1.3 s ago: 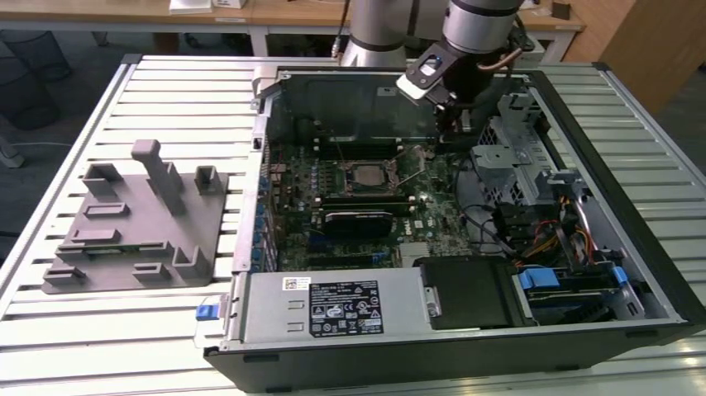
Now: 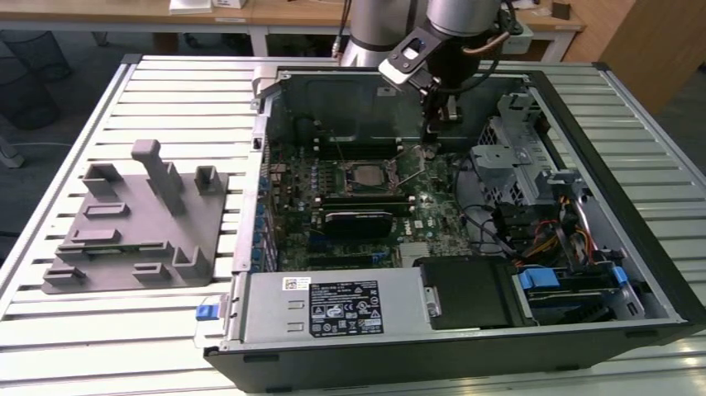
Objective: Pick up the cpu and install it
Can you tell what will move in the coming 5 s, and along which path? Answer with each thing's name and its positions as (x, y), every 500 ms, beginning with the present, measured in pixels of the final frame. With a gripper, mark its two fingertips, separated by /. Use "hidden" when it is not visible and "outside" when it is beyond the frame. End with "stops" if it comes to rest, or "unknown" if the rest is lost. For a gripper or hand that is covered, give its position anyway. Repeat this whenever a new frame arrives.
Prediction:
gripper: (425, 147)/(425, 146) (425, 146)/(425, 146) (423, 146)/(422, 146) (418, 146)/(418, 145) (410, 144)/(410, 144) (399, 142)/(399, 142) (384, 138)/(384, 138) (367, 132)/(367, 132) (353, 126)/(352, 126) (340, 121)/(340, 121) (332, 117)/(331, 117)

